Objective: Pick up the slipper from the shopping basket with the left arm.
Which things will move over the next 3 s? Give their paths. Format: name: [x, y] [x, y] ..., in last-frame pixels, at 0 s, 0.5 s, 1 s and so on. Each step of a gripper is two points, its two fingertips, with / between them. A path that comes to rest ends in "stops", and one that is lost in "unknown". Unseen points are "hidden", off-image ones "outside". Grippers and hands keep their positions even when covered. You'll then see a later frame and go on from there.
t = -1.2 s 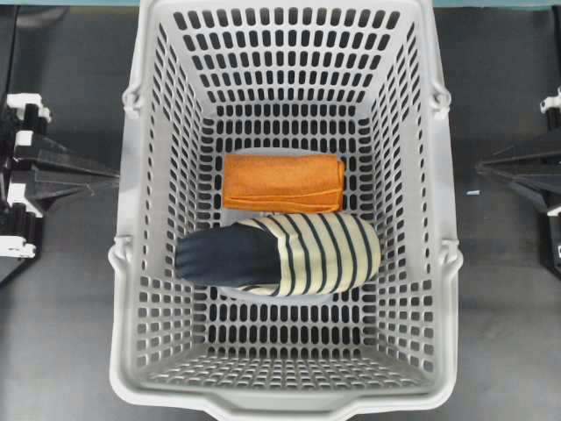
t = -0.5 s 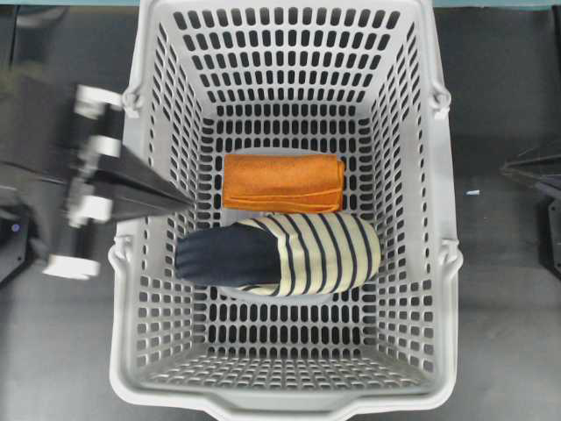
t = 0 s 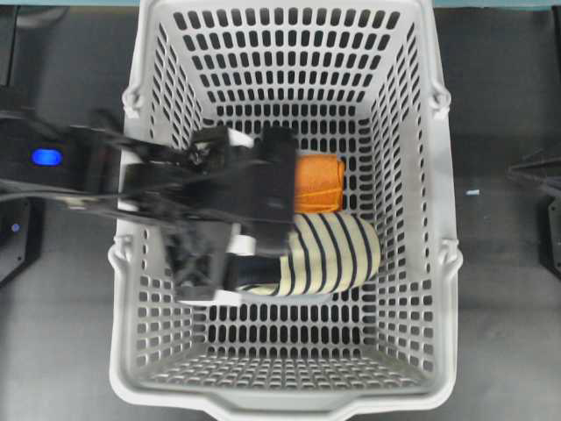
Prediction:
striped slipper with navy insole: [278, 254] [278, 254] [278, 255] [277, 255] [268, 247] [271, 237] [274, 232]
left gripper: [279, 202]/[269, 252] [279, 195]/[271, 285] [279, 205]/[273, 286] [277, 216]/[272, 283] [274, 211]/[266, 270] [284, 200]/[276, 261] [286, 195]/[281, 256]

